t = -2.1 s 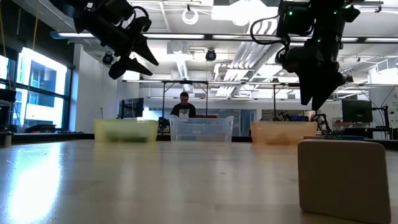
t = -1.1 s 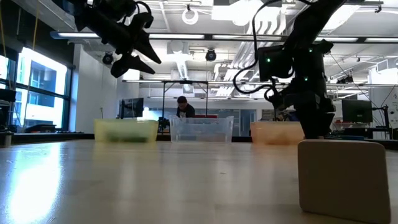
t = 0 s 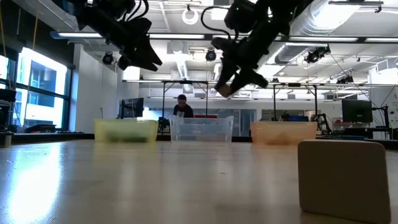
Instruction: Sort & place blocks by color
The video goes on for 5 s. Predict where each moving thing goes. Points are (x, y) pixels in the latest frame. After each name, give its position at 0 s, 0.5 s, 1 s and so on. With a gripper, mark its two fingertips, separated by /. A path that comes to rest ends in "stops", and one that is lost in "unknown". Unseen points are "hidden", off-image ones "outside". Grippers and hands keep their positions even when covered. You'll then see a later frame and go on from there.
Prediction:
small wooden cube: (225, 90) (210, 65) (206, 68) (207, 103) (208, 119) (208, 125) (197, 138) stops
robot's left gripper: (158, 69)/(162, 65) (158, 68)/(162, 64) (153, 68)/(159, 64) (149, 72)/(154, 69) (148, 73)/(154, 69) (148, 73)/(154, 69) (149, 72)/(154, 69) (137, 85)/(144, 81) (123, 88)/(126, 82) (85, 81)/(79, 70) (32, 63)/(7, 44)
robot's right gripper: (218, 91)/(223, 95) (204, 65)/(208, 68) (201, 66)/(205, 69) (204, 108)/(207, 109) (206, 125)/(209, 126) (204, 125)/(211, 127) (198, 109)/(206, 114) (192, 85)/(202, 90) (198, 67)/(209, 72) (195, 59)/(204, 67) (198, 59)/(206, 67)

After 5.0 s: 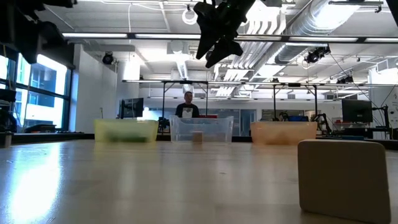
flat wooden plank: hidden hidden hidden hidden hidden hidden (39, 113) (91, 87) (143, 61) (158, 53) (164, 48)
robot's left gripper: (32, 63)/(7, 44) outside outside outside outside outside (63, 110)/(53, 106) (134, 67)/(133, 63) (156, 58)/(158, 54) (163, 45)/(166, 40) (170, 42)/(173, 36)
robot's right gripper: (198, 59)/(206, 67) (199, 60)/(208, 68) (200, 61)/(209, 68) (202, 62)/(211, 70) (203, 63)/(211, 70) (203, 63)/(212, 70) (203, 63)/(212, 70) (202, 63)/(211, 70) (187, 52)/(197, 62) (169, 30)/(180, 43) (166, 28)/(177, 41)

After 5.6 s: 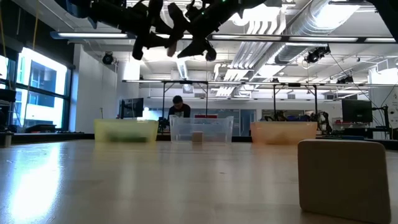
flat wooden plank: (172, 43) (172, 43) (181, 52) (196, 66) (196, 92) (201, 109) (206, 117) (207, 132) (204, 139) stops
robot's left gripper: (175, 42)/(178, 37) (173, 44)/(176, 38) (169, 46)/(174, 38) (167, 47)/(172, 40) (166, 48)/(172, 41) (164, 57)/(170, 50) (157, 73)/(164, 66) (148, 85)/(155, 79) (146, 85)/(151, 81) stops
robot's right gripper: (166, 48)/(177, 57) (171, 54)/(172, 55) (178, 62)/(180, 62) (195, 76)/(196, 76) (196, 99)/(197, 99) (207, 118)/(208, 119) (213, 126)/(214, 126) (212, 126)/(216, 127) (210, 106)/(217, 109) (227, 104)/(233, 106) (264, 104)/(266, 101)

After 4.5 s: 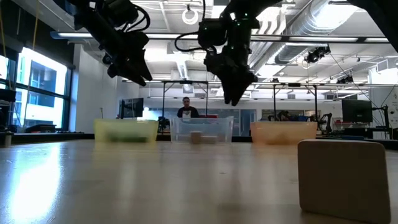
blue block: (344, 145) (344, 145) (344, 145) (344, 145) (344, 145) (344, 145) (331, 135) (298, 110) (264, 85) (242, 59) (228, 33)
robot's left gripper: (146, 85)/(151, 81) (146, 85)/(152, 80) (154, 77)/(160, 71) (155, 76)/(161, 70) (155, 76)/(161, 70) (155, 76)/(161, 70) (155, 76)/(161, 70) (155, 76)/(161, 70) (157, 75)/(163, 68) (169, 59)/(174, 47) (178, 37)/(180, 21)
robot's right gripper: (227, 104)/(233, 106) (264, 104)/(266, 101) (316, 103)/(318, 99) (337, 97)/(345, 97) (339, 112)/(353, 114) (342, 132)/(355, 133) (347, 144)/(357, 143) (339, 139)/(344, 139) (268, 93)/(272, 97) (228, 49)/(231, 55) (215, 21)/(217, 27)

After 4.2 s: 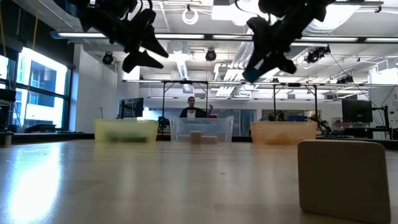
blue block: (251, 75) (236, 49) (222, 23) hidden hidden hidden hidden hidden (205, 1) (203, 3) (192, 33)
robot's left gripper: (163, 67)/(168, 58) (172, 52)/(176, 39) (181, 29)/(183, 12) (187, 6)/outside outside outside outside (202, 1)/outside outside (205, 2)/outside (195, 33)/(196, 24)
robot's right gripper: (248, 73)/(252, 77) (221, 36)/(224, 42) (214, 16)/(215, 21) outside outside outside outside outside outside (203, 1)/(208, 10) (206, 8)/(214, 16)

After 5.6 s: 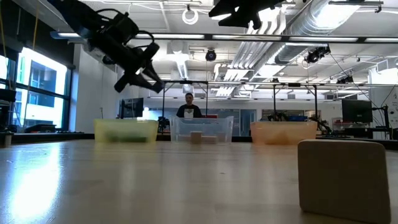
blue block: (158, 86) (142, 101) (130, 116) (125, 127) (119, 134) stops
robot's left gripper: (157, 88)/(161, 84) (134, 101)/(138, 100) (130, 114)/(135, 113) (129, 116)/(137, 115) (139, 95)/(147, 88) (144, 68)/(149, 56) (134, 70)/(141, 58) (134, 70)/(140, 59) stops
robot's right gripper: (208, 15)/(217, 24) (211, 19)/(221, 28) (211, 26)/(221, 38) (209, 18)/(219, 32) outside/(212, 1) outside outside outside/(256, 17) (309, 31)/(318, 89) (327, 92)/(335, 135) (323, 101)/(331, 140)

